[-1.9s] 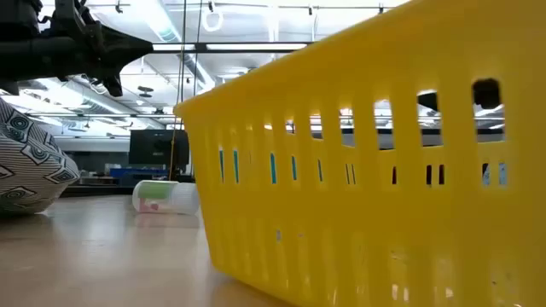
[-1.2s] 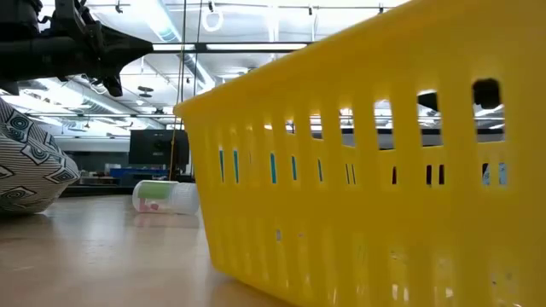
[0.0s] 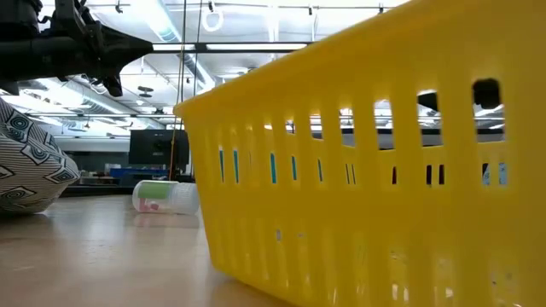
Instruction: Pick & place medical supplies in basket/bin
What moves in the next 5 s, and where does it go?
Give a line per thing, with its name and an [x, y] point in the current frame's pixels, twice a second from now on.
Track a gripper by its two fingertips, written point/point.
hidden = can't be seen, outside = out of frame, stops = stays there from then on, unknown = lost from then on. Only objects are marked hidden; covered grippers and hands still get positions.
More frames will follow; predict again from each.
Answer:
robot's left gripper: [153, 48]/[153, 46] [153, 48]/[153, 46] [153, 48]/[153, 46] [153, 47]/[152, 45] [153, 48]/[153, 46] [156, 63]/[155, 60] [159, 73]/[158, 67] [163, 89]/[162, 78] [163, 90]/[161, 77] [163, 93]/[160, 81] [163, 94]/[159, 82]
robot's right gripper: [433, 69]/[418, 91] [433, 69]/[418, 91] [433, 69]/[418, 91] [432, 69]/[418, 92] [431, 60]/[417, 83] [433, 54]/[417, 78] [433, 51]/[417, 77] [415, 80]/[407, 98] [397, 51]/[387, 74] [373, 55]/[360, 70] [447, 57]/[422, 86]

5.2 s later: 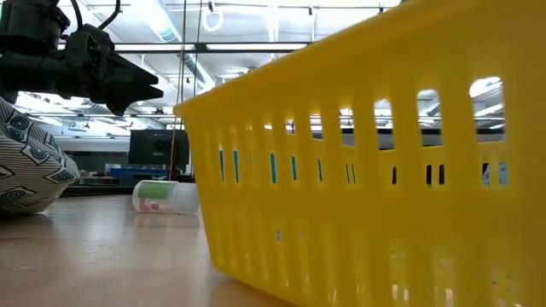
yellow plastic basket: [384, 164] [384, 164] [384, 164] [384, 164] [384, 164] [384, 164] [354, 175] [300, 177] [152, 166] [147, 165] [143, 167]
blue patterned cloth: hidden hidden hidden hidden hidden hidden [487, 158] [485, 123] [460, 100] [450, 24] [402, 37]
robot's right gripper: [498, 64]/[462, 98] outside/[505, 128] outside/[513, 167] outside outside outside [523, 117]/[514, 120] [463, 50]/[457, 54] outside outside outside

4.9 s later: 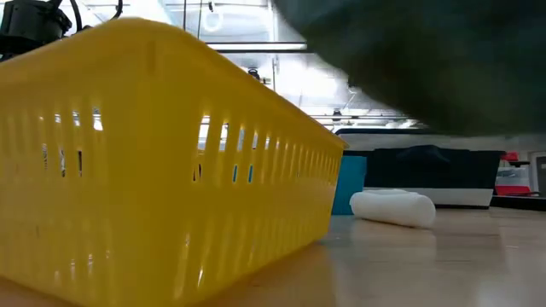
yellow plastic basket: [147, 165] [130, 179] stops
blue patterned cloth: [427, 34] [303, 47] [337, 70] [351, 83] [363, 103] [361, 117] [351, 129] [345, 141] [343, 151] [341, 157] hidden
navy and white striped fabric bin: [417, 168] [417, 168] [417, 168] [417, 168] [417, 168] [411, 168] [402, 167] [392, 167] [382, 167] [373, 166] [364, 166]
robot's right gripper: outside outside [365, 31]/[368, 31] [373, 39]/[376, 39] [385, 71]/[388, 69] [391, 87]/[394, 85] [368, 93]/[371, 92] [372, 143]/[375, 143] [368, 160]/[381, 159] [349, 140]/[366, 138] [346, 131]/[361, 132]

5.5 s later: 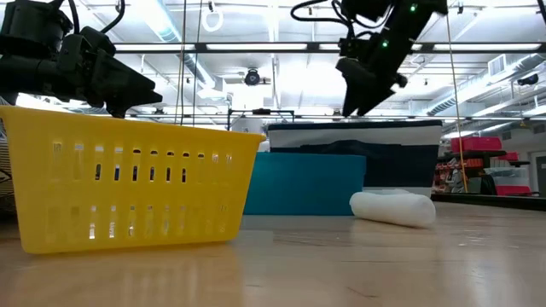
navy and white striped fabric bin: [355, 165] [355, 165] [359, 165] [372, 165] [381, 165] [398, 165] stops
robot's left gripper: [162, 98]/[155, 86] [162, 98]/[155, 86] [162, 98]/[155, 86] [162, 98]/[155, 85] [162, 98]/[155, 85] [162, 98]/[155, 85] [162, 97]/[156, 84] [162, 97]/[156, 84] [162, 96]/[156, 83] [157, 87]/[144, 70] [145, 86]/[128, 57]
robot's right gripper: [348, 107]/[362, 107] [400, 119]/[414, 111] [434, 136]/[447, 124] [433, 147]/[446, 136] [458, 139]/[471, 125] [442, 134]/[456, 119] [382, 121]/[394, 110] outside outside outside/[396, 28] [418, 9]/[397, 40]

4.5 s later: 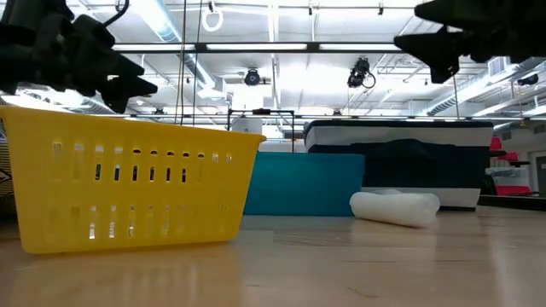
black and white geometric patterned cloth: [19, 160] [19, 160] [19, 160] [19, 160] [15, 166] [3, 183] hidden hidden [43, 166] [48, 156] [56, 143]
robot's left gripper: [157, 87]/[144, 70] [145, 86]/[128, 57] [44, 86]/[15, 28] outside outside outside outside outside [39, 180]/[38, 180] [58, 151]/[56, 149] [78, 122]/[59, 100]
robot's right gripper: outside/[396, 28] [418, 9]/[397, 40] [423, 25]/[400, 55] [424, 24]/[401, 55] [425, 23]/[401, 55] [425, 25]/[401, 56] [424, 25]/[401, 56] [424, 25]/[401, 56] [419, 30]/[399, 58] [419, 33]/[399, 61] [418, 36]/[399, 63]

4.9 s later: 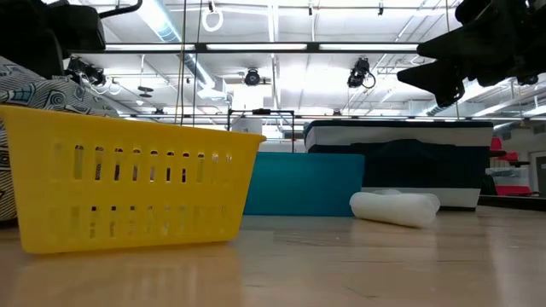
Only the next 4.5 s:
yellow plastic basket: [130, 179] [154, 180] [159, 180] [160, 180] [164, 181] [168, 182] stops
black and white geometric patterned cloth: [56, 143] [56, 140] [56, 139] [59, 142] [65, 150] [71, 159] [93, 115] [125, 81] [171, 79] [219, 85]
robot's left gripper: [82, 124]/[66, 106] [75, 73]/[32, 30] outside outside [10, 208]/outside [42, 180]/[36, 183] [121, 77]/[120, 77] [147, 9]/[148, 9] outside outside
robot's right gripper: [419, 35]/[399, 63] [415, 42]/[398, 68] [414, 56]/[399, 80] [414, 63]/[400, 85] [413, 64]/[400, 85] [414, 63]/[400, 85] [415, 62]/[400, 85] [414, 56]/[399, 79] [413, 50]/[398, 73] [412, 37]/[396, 61]

